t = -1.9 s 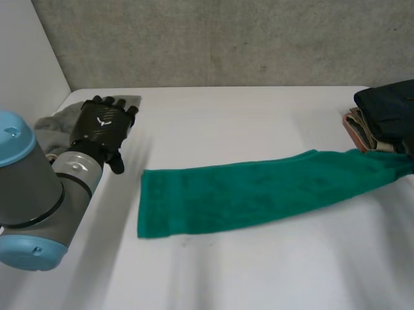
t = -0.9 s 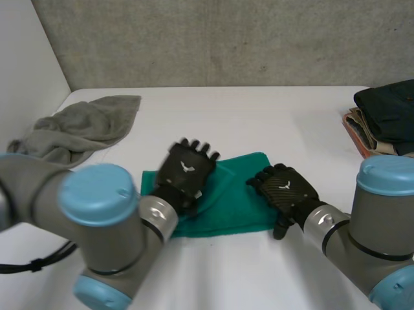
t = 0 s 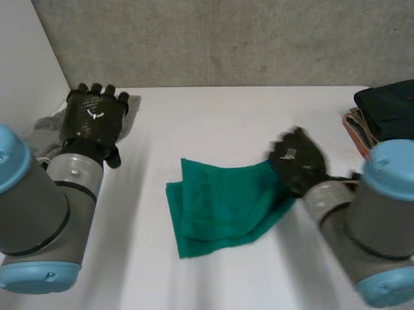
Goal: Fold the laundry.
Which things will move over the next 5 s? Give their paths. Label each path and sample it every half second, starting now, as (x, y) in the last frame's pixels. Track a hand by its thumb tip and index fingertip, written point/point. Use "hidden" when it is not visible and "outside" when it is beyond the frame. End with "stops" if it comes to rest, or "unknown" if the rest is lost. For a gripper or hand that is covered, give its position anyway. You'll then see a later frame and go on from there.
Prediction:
teal towel: (224, 203) (207, 212) (207, 212) (207, 212) (203, 203) (233, 174) (322, 136) (393, 105) stops
gray towel: (78, 134) (78, 134) (78, 134) (78, 134) (78, 134) (78, 134) (78, 134) (78, 134) (78, 134) (80, 132) (122, 86)
left robot hand: (115, 165)/(125, 94) (141, 193)/(149, 123) (175, 246)/(180, 187) (194, 193)/(226, 123) (223, 187)/(281, 111) (220, 179)/(278, 103) (220, 170)/(275, 92) (199, 147)/(243, 71) (96, 70)/(94, 12) (72, 128)/(70, 93) (132, 66)/(141, 39)
right robot hand: (285, 189)/(270, 165) (197, 246)/(173, 212) (240, 236)/(217, 188) (244, 228)/(214, 177) (220, 233)/(195, 192) (215, 203)/(197, 173) outside outside (350, 45)/(362, 3) (311, 157)/(290, 105) (316, 175)/(293, 119)

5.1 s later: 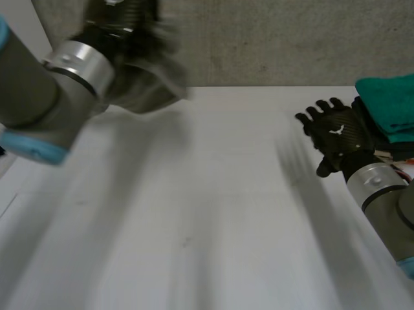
gray towel: (133, 74) (224, 171) (243, 191) (237, 181) (268, 126) (254, 170) (239, 166) (220, 156) (230, 176) stops
left robot hand: (148, 46)/(158, 19) (187, 113)/(207, 56) (167, 149)/(186, 110) (161, 142)/(174, 117) (121, 108)/(135, 77) (158, 147)/(173, 116) (159, 123)/(176, 89) (155, 111)/(171, 77) (153, 121)/(168, 89) (153, 127)/(168, 96) (129, 143)/(143, 115)
right robot hand: (320, 173)/(298, 116) (327, 195)/(302, 136) (277, 255)/(247, 202) (284, 206)/(261, 162) (382, 115)/(375, 83) (349, 135)/(348, 84) (334, 197)/(317, 161) (325, 181)/(307, 154) (312, 216)/(294, 185) (312, 233)/(292, 197) (344, 193)/(324, 163)

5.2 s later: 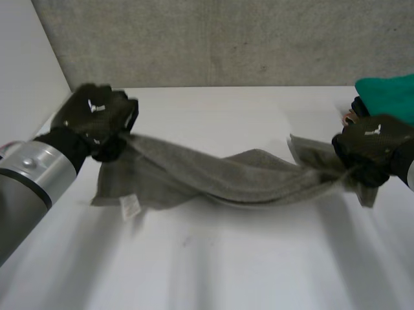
gray towel: (228, 178) (222, 52) (207, 149) (205, 160) (217, 159) (215, 184) (213, 191) (213, 191) (216, 187) (226, 176) (228, 181)
left robot hand: (119, 150)/(133, 123) outside (105, 168)/(112, 136) (93, 199)/(103, 168) (52, 168)/(66, 136) (86, 183)/(105, 143) (114, 236)/(131, 192) (113, 249)/(132, 212) (113, 231)/(129, 198) (91, 195)/(108, 163) (93, 187)/(109, 157)
right robot hand: (357, 177)/(337, 150) outside (310, 167)/(297, 139) (318, 187)/(301, 159) (364, 167)/(340, 140) (345, 183)/(326, 158) (334, 193)/(315, 167) (330, 200)/(312, 174) (328, 201)/(309, 176) (344, 187)/(323, 160) (348, 186)/(328, 164)

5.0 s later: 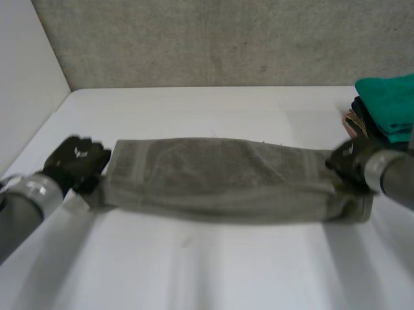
gray towel: (228, 181) (213, 27) (211, 151) (212, 178) (213, 180) (213, 179) (213, 179) (214, 179) (215, 179) (245, 187) (191, 196)
left robot hand: (93, 187)/(109, 157) outside (86, 227)/(105, 199) (100, 194)/(116, 167) (114, 163)/(128, 133) (115, 172)/(132, 121) (115, 175)/(134, 116) (116, 175)/(135, 114) (119, 175)/(136, 114) (111, 161)/(127, 96) (115, 165)/(131, 98)
right robot hand: (348, 186)/(328, 164) outside (331, 195)/(312, 173) (323, 170)/(308, 149) (319, 153)/(307, 130) (335, 190)/(319, 158) (379, 193)/(363, 160) (385, 189)/(370, 162) (352, 196)/(338, 176) (346, 149)/(332, 123) (167, 223)/(140, 195)

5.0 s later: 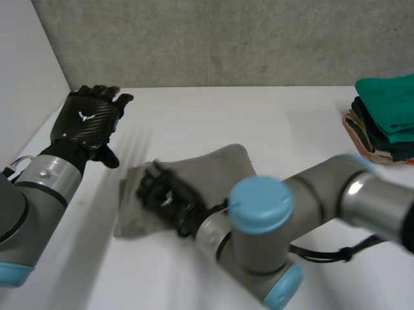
teal towel: (393, 107) (393, 107) (393, 107) (393, 107) (393, 107) (393, 107) (393, 107) (393, 107) hidden (389, 115) (390, 114)
gray towel: (191, 196) (205, 203) (206, 210) (203, 213) (203, 213) (202, 210) (198, 203) (195, 189) (326, 64) (390, 98) (391, 98)
left robot hand: (115, 165)/(131, 98) (132, 167)/(151, 98) (141, 171)/(157, 99) (155, 171)/(167, 98) (176, 169)/(186, 94) (194, 170)/(212, 95) (210, 176)/(246, 102) (220, 174)/(274, 101) (221, 128)/(272, 36) (206, 150)/(250, 67) (125, 146)/(155, 71)
right robot hand: (167, 223)/(140, 195) (223, 186)/(204, 155) (236, 185)/(208, 137) (237, 201)/(200, 142) (248, 211)/(212, 154) (249, 215)/(215, 165) (234, 211)/(207, 173) (221, 197)/(200, 168) (352, 74)/(341, 40) (403, 132)/(393, 94) (357, 138)/(341, 88)

